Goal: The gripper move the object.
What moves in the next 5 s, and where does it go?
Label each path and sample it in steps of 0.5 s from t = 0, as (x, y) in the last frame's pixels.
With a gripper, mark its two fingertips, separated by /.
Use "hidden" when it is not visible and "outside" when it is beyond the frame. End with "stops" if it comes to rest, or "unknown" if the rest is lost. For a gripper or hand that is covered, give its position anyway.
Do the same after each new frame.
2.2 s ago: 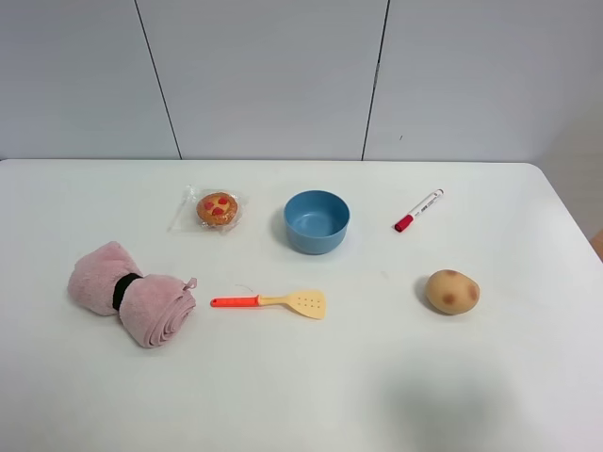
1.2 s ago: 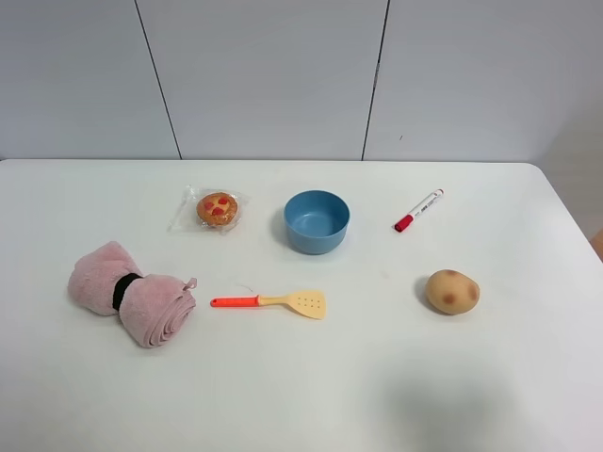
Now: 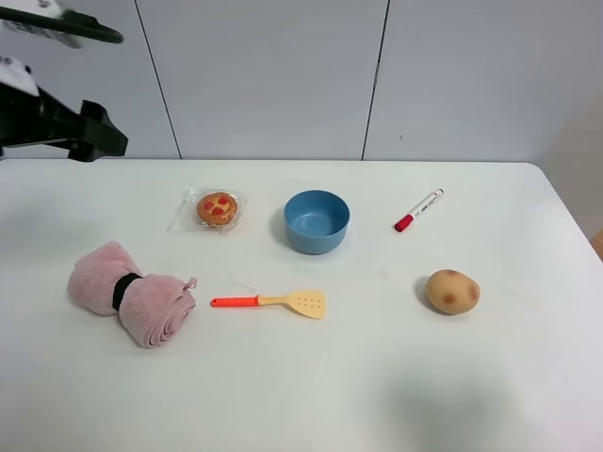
plastic-wrapped pastry with red topping: (217, 209) (217, 209) (217, 209) (217, 209) (217, 209) (217, 209) (217, 209) (217, 209) (218, 208) (250, 191) (302, 165)
black robot gripper: (92, 107)/(121, 143) (147, 135)/(166, 166) (202, 163)/(212, 188) (219, 158)/(227, 183) (227, 182)/(234, 204) (228, 183)/(235, 205) (230, 188)/(236, 209) (232, 197)/(236, 219) (227, 200)/(233, 216) (253, 186)/(261, 199) (300, 160)/(310, 175)

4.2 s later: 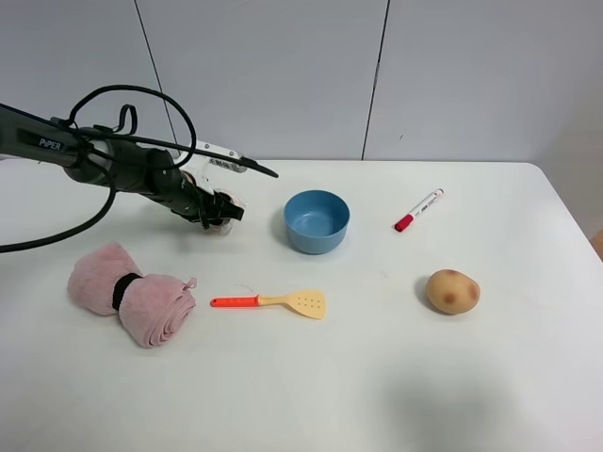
plastic-wrapped pastry with red topping: (219, 207) (271, 181) (327, 178) (371, 233) (380, 259) (387, 273) (384, 277) (381, 279) stops
black robot gripper: (225, 202)/(231, 214) (272, 175)/(281, 190) (324, 172)/(335, 188) (370, 225)/(381, 240) (378, 252)/(389, 266) (383, 269)/(395, 280) (373, 269)/(404, 286) (349, 221)/(380, 235) (323, 164)/(350, 174) (146, 46)/(164, 83) outside

